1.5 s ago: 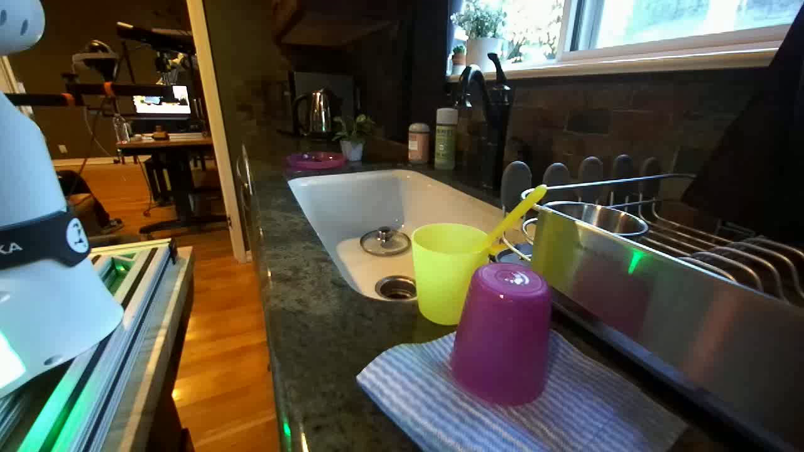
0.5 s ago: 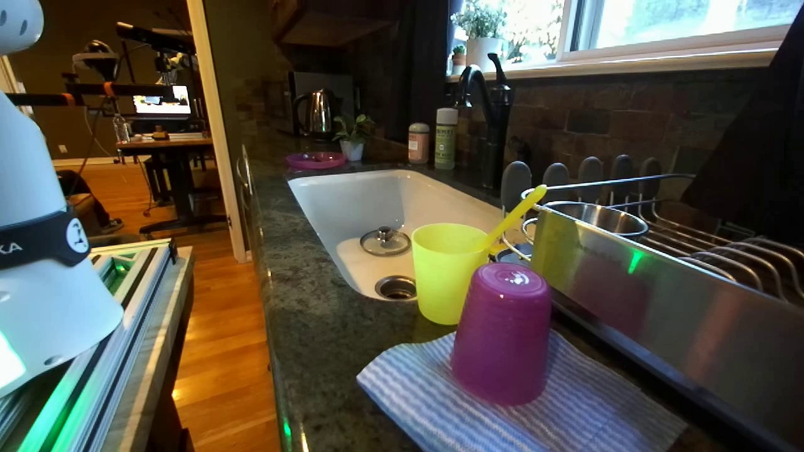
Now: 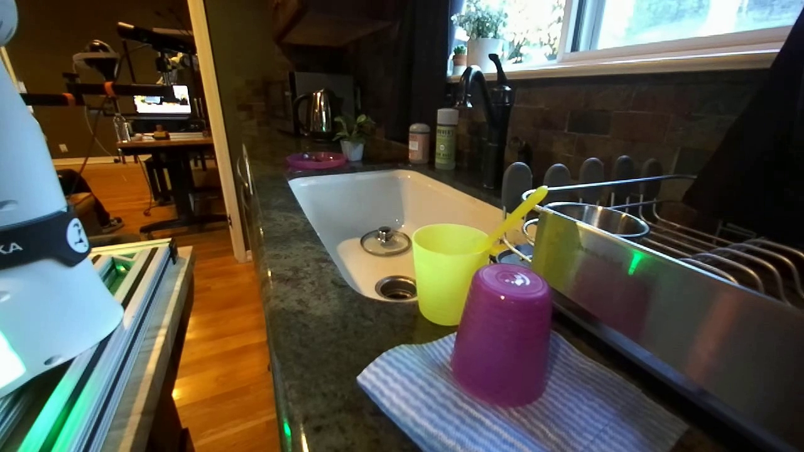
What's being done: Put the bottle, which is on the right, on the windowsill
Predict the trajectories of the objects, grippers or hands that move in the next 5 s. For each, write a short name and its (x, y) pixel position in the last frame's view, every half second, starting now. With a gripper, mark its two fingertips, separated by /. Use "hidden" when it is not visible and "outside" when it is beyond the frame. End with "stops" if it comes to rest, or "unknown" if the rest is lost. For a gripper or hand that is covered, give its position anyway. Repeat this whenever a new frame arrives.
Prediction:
black robot gripper: outside outside (402, 18)/(443, 9) (396, 38)/(434, 32) (398, 38)/(436, 32) (398, 38)/(436, 31) (400, 38)/(437, 32) (401, 39)/(438, 32) (404, 43)/(440, 36) (413, 56)/(445, 50) (422, 69)/(450, 64)

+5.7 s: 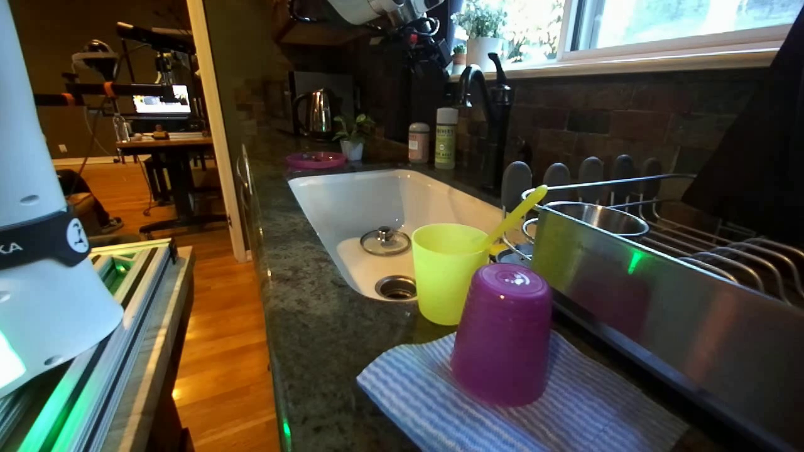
green dish soap bottle: (446, 137) (446, 137) (446, 137) (446, 137) (446, 137) (447, 137) (446, 137) (446, 134) (443, 126) (436, 104) (442, 78)
black robot gripper: (430, 80)/(455, 75) (436, 94)/(460, 89) (441, 103)/(463, 98) (441, 106)/(462, 102) (440, 107)/(459, 104) (445, 107)/(455, 105) (444, 107)/(454, 105) (443, 104)/(454, 103) (441, 95)/(451, 94) (433, 70)/(443, 69) (431, 54)/(441, 53)

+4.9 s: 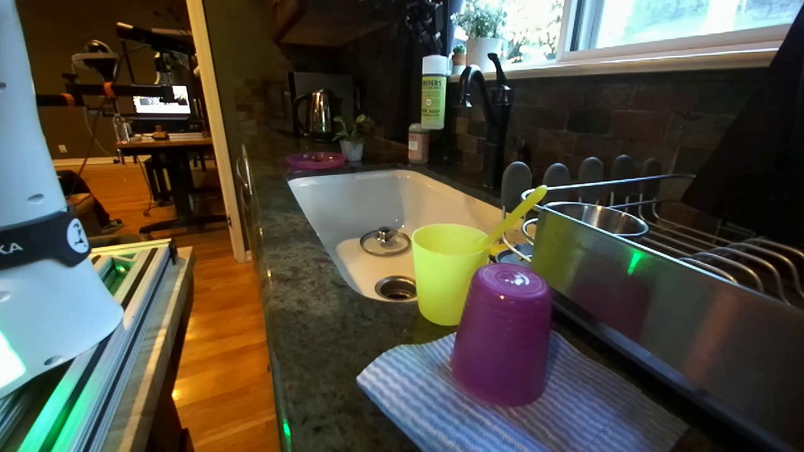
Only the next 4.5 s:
green dish soap bottle: (433, 90) (466, 43) (486, 15) (490, 14) (503, 13) (517, 11) (523, 14) (525, 21) (533, 26) (533, 26)

